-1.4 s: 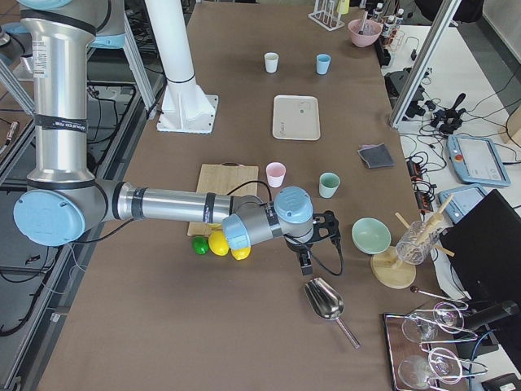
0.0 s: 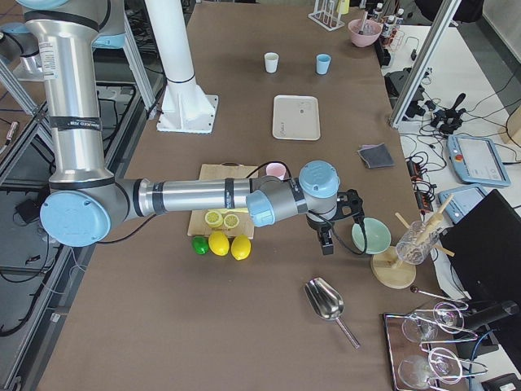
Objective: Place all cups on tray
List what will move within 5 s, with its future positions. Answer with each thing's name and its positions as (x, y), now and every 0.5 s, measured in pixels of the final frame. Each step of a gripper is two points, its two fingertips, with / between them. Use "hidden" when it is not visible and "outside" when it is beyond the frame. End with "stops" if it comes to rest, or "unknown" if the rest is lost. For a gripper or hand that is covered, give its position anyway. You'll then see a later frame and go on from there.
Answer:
robot's left gripper: outside outside outside outside outside (292, 6)/(292, 11) (291, 21)/(291, 26) (291, 23)/(291, 28) (291, 23)/(291, 28) (291, 24)/(291, 29) (288, 29)/(288, 33)
robot's right gripper: (319, 222)/(326, 249) (316, 223)/(321, 251) (314, 225)/(319, 252) (314, 224)/(319, 252) (309, 212)/(315, 239) (302, 181)/(306, 205) (289, 170)/(294, 192) (282, 165)/(287, 185) (280, 166)/(285, 184) (278, 171)/(281, 184) (279, 177)/(279, 178)

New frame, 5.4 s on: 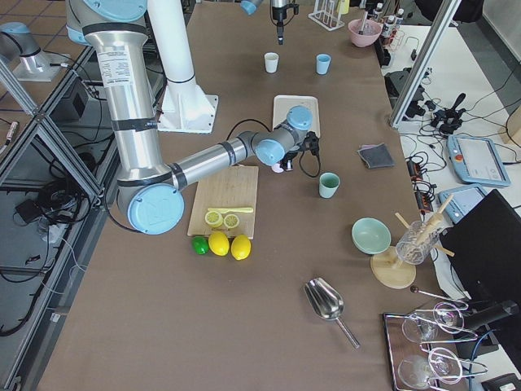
pink cup: (279, 161) (289, 138) (291, 131) (291, 127) (291, 124) (291, 124) (291, 125) hidden hidden (291, 125) (291, 125)
white cup: (271, 63) (271, 63) (276, 67) (281, 71) (284, 74) hidden hidden hidden (289, 96) stops
robot's left gripper: (280, 39)/(280, 44) (272, 50)/(271, 55) (271, 55)/(270, 57) (277, 60)/(277, 60) (285, 75)/(285, 75) (288, 87)/(288, 88) (289, 85)/(289, 89) (304, 60)/(303, 69) (315, 40)/(313, 49) (317, 37)/(315, 47) (318, 36)/(316, 46)
robot's right gripper: (282, 166)/(282, 166) (293, 141)/(293, 142) (294, 130)/(295, 131) (294, 126)/(294, 127) (292, 126)/(292, 126) (292, 126)/(292, 127) (295, 118)/(296, 129) (316, 122)/(317, 140) (339, 158)/(341, 178) (337, 177)/(338, 196) (328, 182)/(329, 198)

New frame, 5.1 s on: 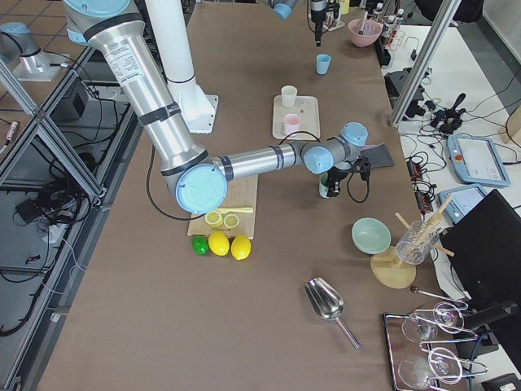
green cup: (329, 185) (330, 166) (331, 148) (329, 133) (321, 128) (312, 124) stops
blue cup: (323, 64) (323, 64) (323, 64) (323, 64) (325, 65) (326, 67) hidden hidden hidden (307, 97) (307, 97)
robot's left gripper: (319, 35)/(317, 45) (322, 36)/(321, 45) (324, 42)/(323, 51) (324, 47)/(323, 55) (321, 56)/(321, 59) (324, 61)/(324, 61) (316, 77)/(316, 77) (308, 88)/(308, 88) (310, 82)/(310, 87) (320, 54)/(319, 60) (323, 21)/(320, 29)
robot's right gripper: (328, 184)/(328, 196) (331, 181)/(332, 182) (338, 155)/(338, 155) (329, 134)/(328, 134) (319, 127)/(319, 128) (311, 126)/(311, 127) (309, 128)/(309, 128) (312, 119)/(312, 129) (322, 111)/(321, 129) (334, 133)/(334, 152) (342, 189)/(349, 211)

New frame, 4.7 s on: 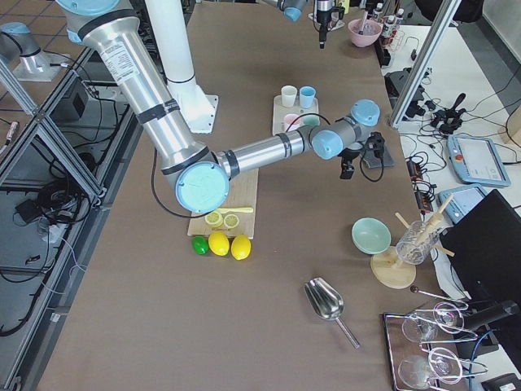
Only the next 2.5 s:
robot's left gripper: (323, 40)/(320, 47) (321, 11)/(317, 18) (314, 2)/(311, 10) (305, 0)/(302, 7) outside/(294, 7) (292, 0)/(291, 7)
robot's right gripper: (340, 158)/(342, 179) (341, 210)/(349, 233) (332, 237)/(341, 263) (323, 243)/(331, 270) (314, 241)/(322, 268) (314, 241)/(321, 268)

